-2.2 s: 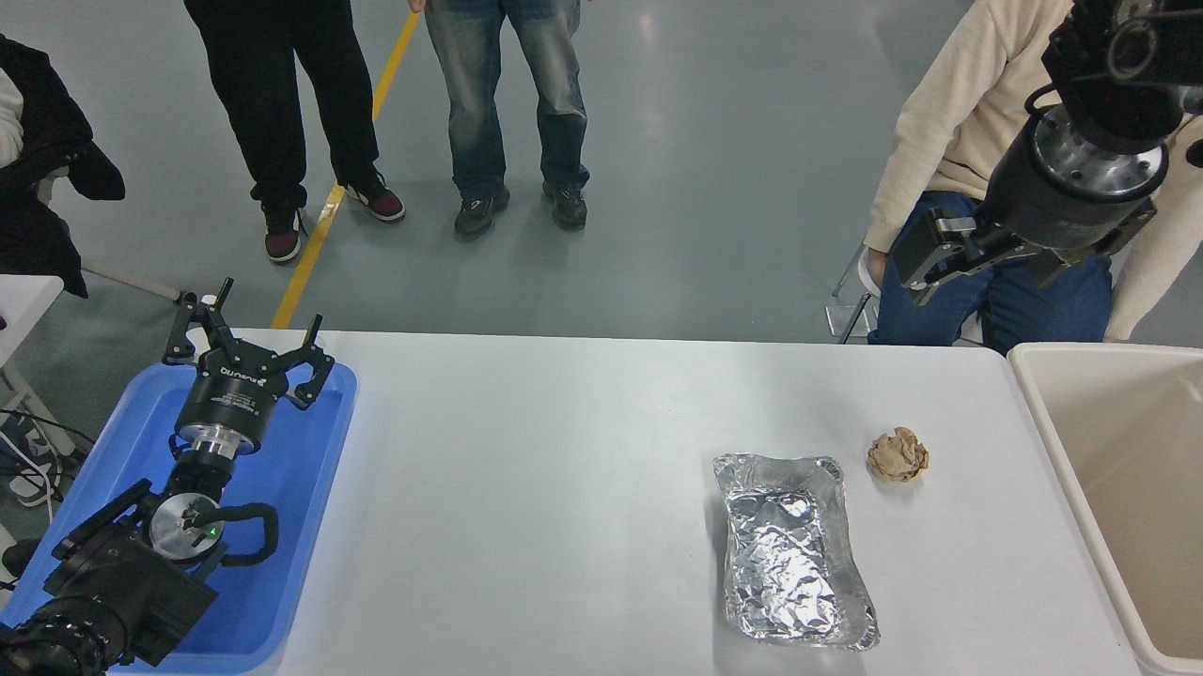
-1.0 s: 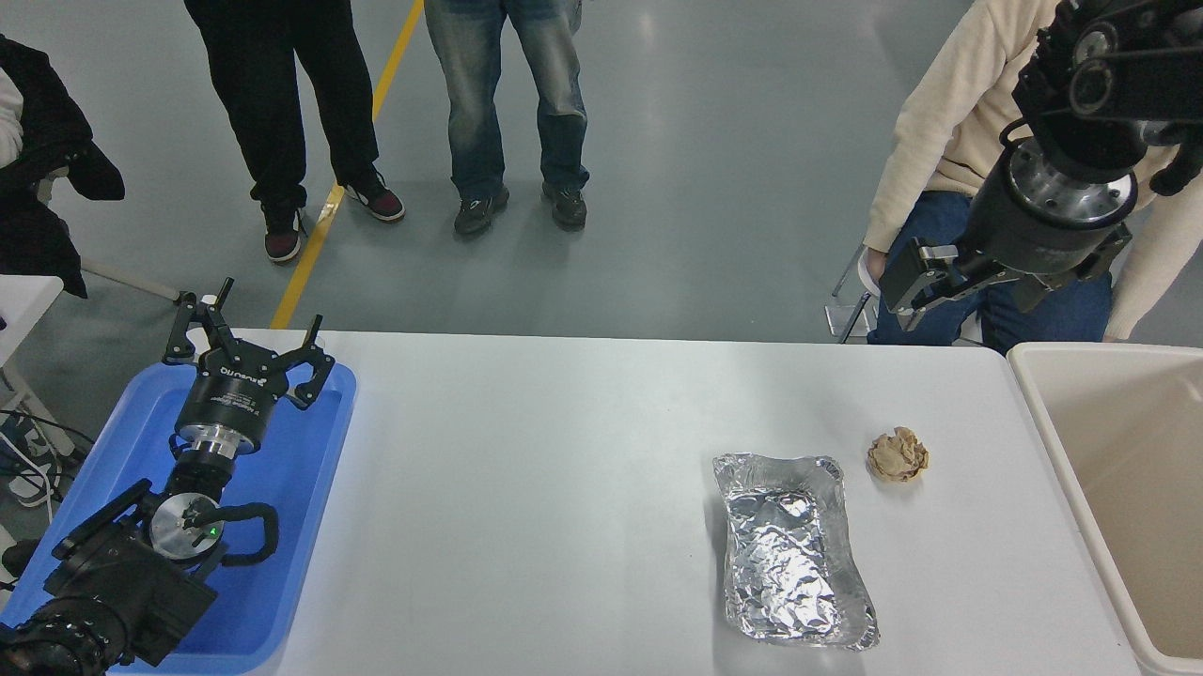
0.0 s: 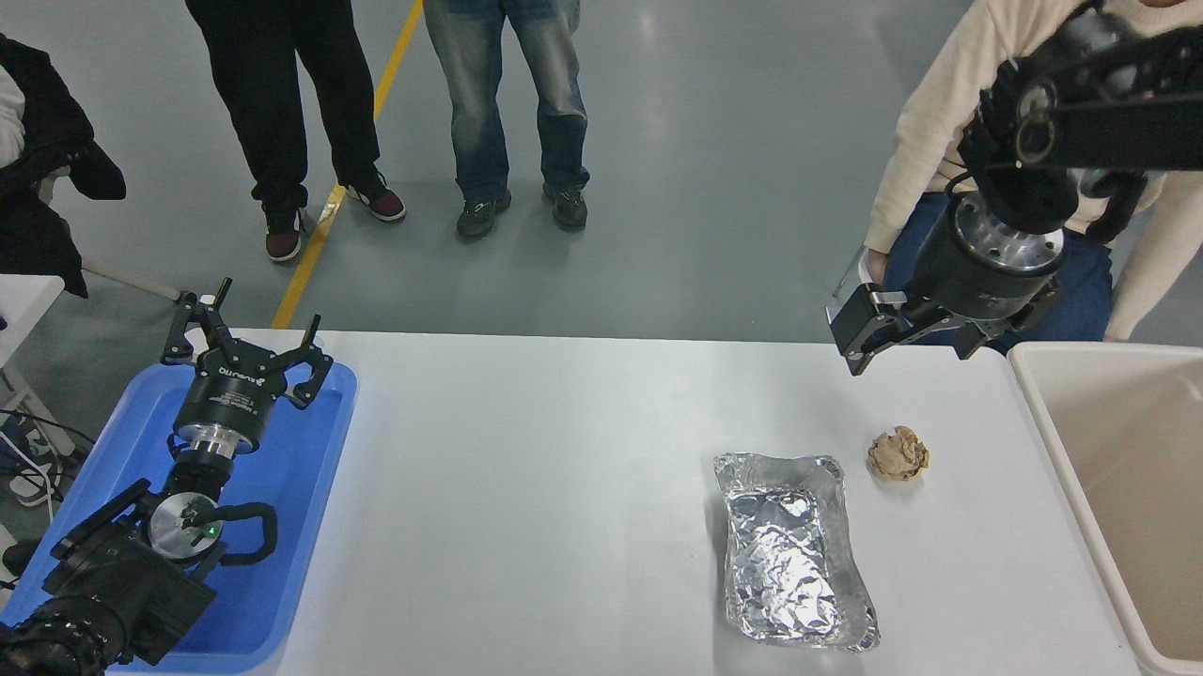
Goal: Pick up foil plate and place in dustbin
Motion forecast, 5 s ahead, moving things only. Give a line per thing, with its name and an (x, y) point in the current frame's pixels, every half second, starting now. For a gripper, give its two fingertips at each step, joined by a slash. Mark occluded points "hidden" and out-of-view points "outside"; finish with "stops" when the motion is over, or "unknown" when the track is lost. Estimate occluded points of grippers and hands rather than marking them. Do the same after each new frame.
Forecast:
aluminum foil tray: (791, 550) (791, 550) (791, 550) (791, 550) (791, 550) (789, 551) (784, 553) (791, 540) (807, 470) (827, 342) (912, 296)
robot's right gripper: (865, 369)/(963, 354) (862, 478)/(951, 476) (851, 522)/(935, 528) (824, 545)/(903, 553) (815, 561)/(871, 562) (841, 573)/(841, 573) (836, 589)/(836, 589) (849, 573)/(849, 573) (877, 508)/(877, 508) (899, 369)/(899, 369) (950, 322)/(950, 322)

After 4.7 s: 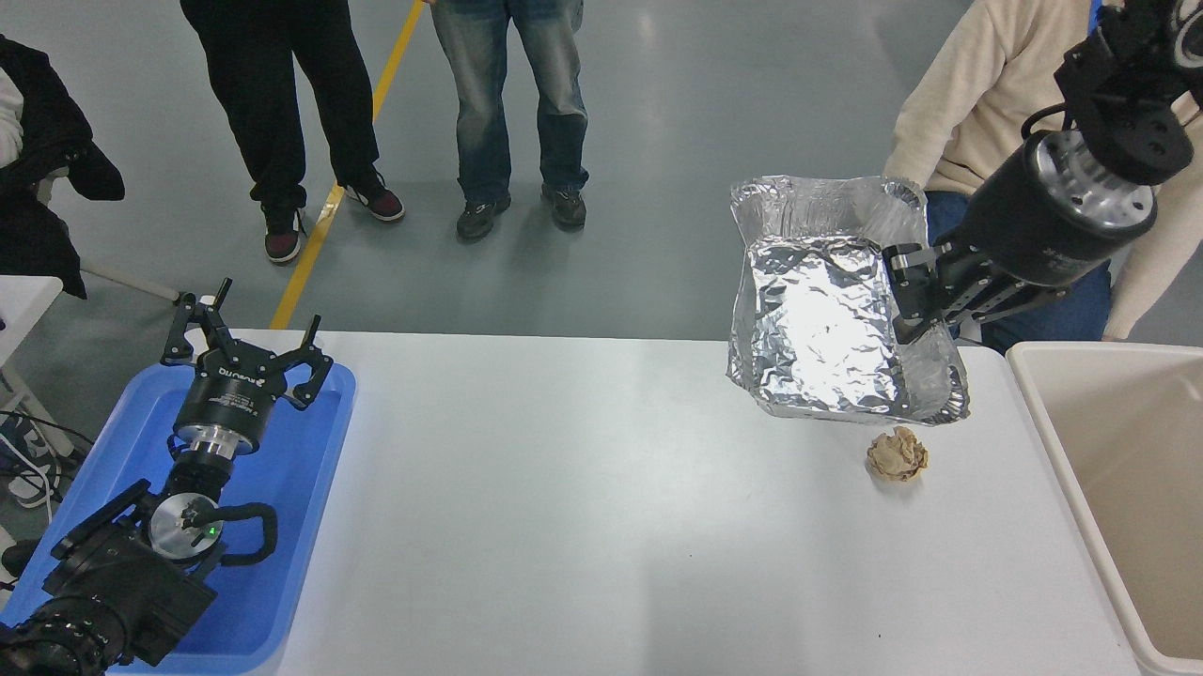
aluminum foil tray: (840, 300) (953, 293) (1187, 359) hidden (1201, 468) (1197, 446) (1191, 446) (1188, 465) (1169, 546) hidden hidden
robot's right gripper: (911, 336)/(911, 336) (1037, 336)/(1037, 336) outside outside outside outside outside outside outside outside outside

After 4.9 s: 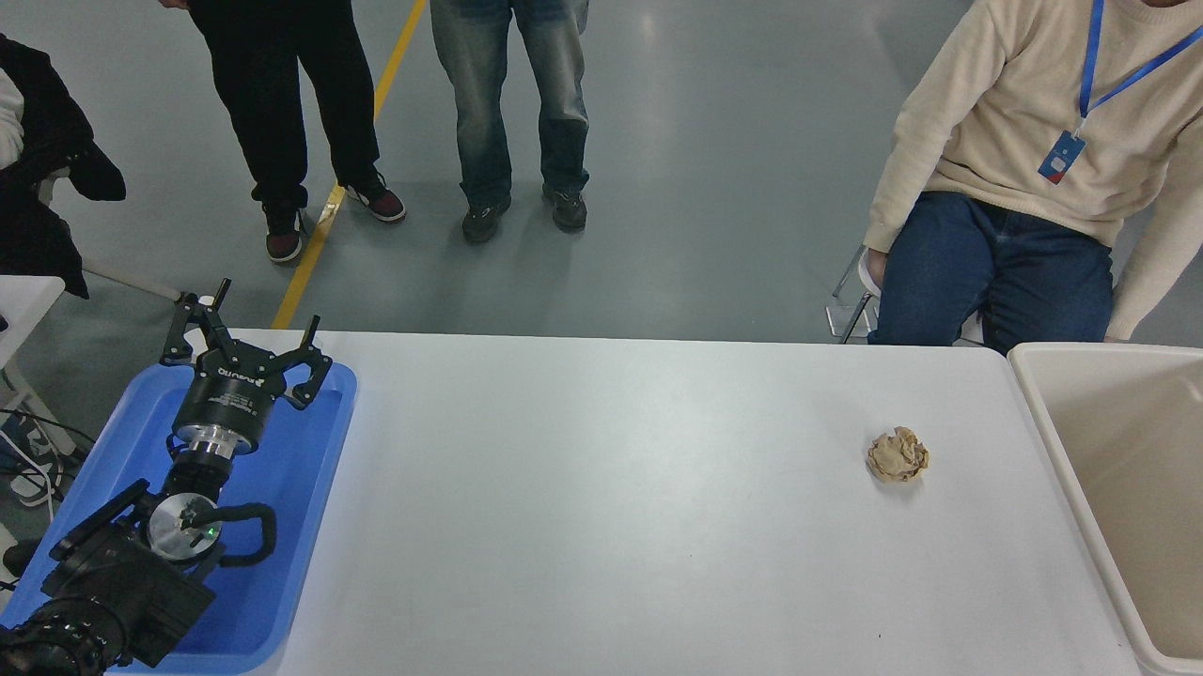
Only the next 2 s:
robot's right gripper: outside outside (1124, 472)/outside (1074, 408)/(1189, 433) (949, 343)/(1058, 350)

